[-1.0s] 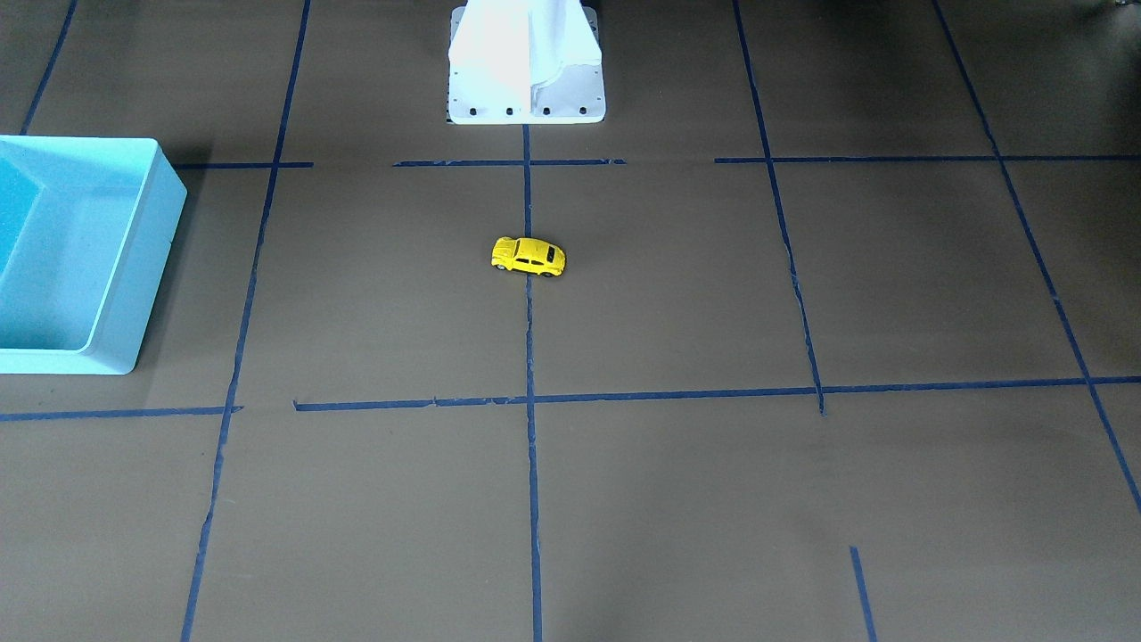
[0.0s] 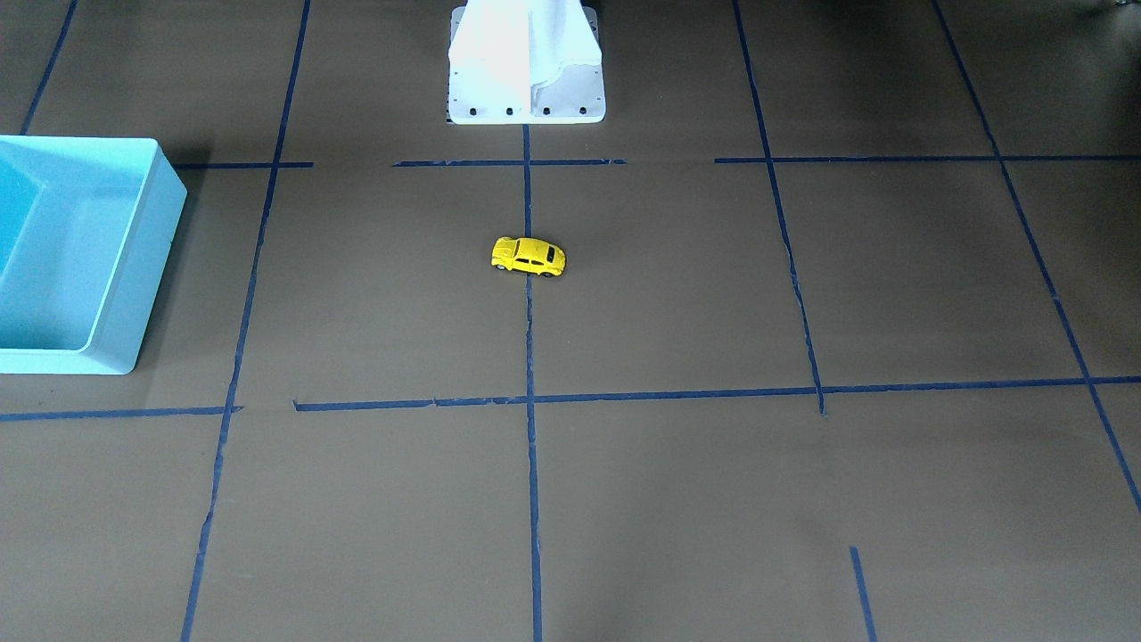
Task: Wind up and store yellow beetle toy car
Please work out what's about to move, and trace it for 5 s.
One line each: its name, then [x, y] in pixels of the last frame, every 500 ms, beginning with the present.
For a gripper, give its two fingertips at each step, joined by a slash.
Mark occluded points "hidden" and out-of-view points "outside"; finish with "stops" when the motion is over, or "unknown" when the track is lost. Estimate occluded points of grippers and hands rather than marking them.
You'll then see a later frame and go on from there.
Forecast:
robot's left gripper: outside outside outside [1090, 227]/[1013, 195] [903, 250]/[840, 200] [720, 226]/[689, 168] [588, 222]/[594, 168] [551, 234]/[562, 181] [529, 263]/[537, 211] [519, 266]/[530, 216] [512, 272]/[523, 225]

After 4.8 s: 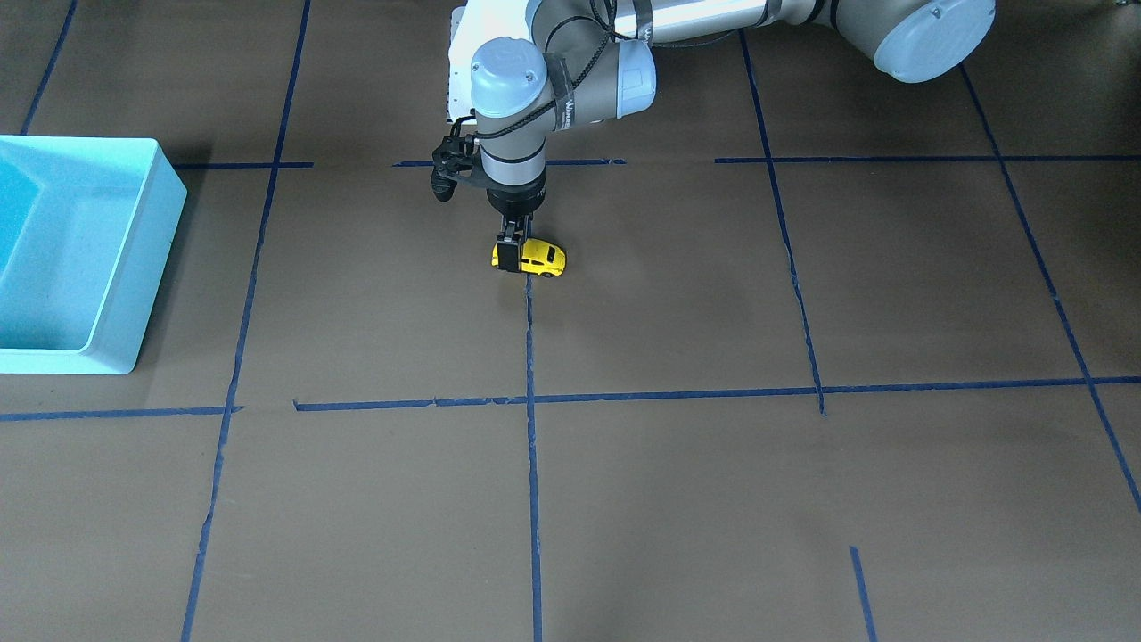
yellow beetle toy car: [528, 257] [528, 257] [528, 257] [531, 261] [538, 273] [549, 294] [581, 289] [613, 285] [645, 280] stops
robot's left gripper: [513, 270]/[525, 222] [508, 279]/[520, 231] [505, 278]/[516, 235] [508, 276]/[517, 248] [518, 288]/[525, 261] [528, 307]/[533, 278] [547, 307]/[548, 279] [575, 299]/[574, 271] [624, 298]/[622, 270] [655, 296]/[652, 268] [671, 298]/[665, 247]

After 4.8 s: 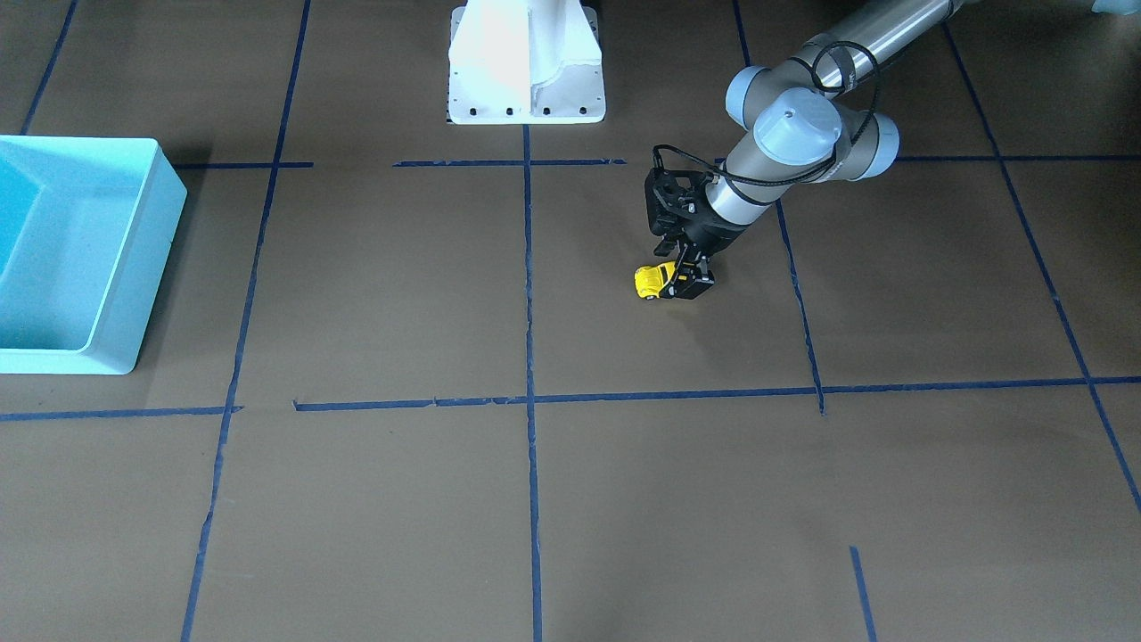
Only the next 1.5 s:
yellow beetle toy car: [670, 280] [618, 285] [579, 290] [570, 291]

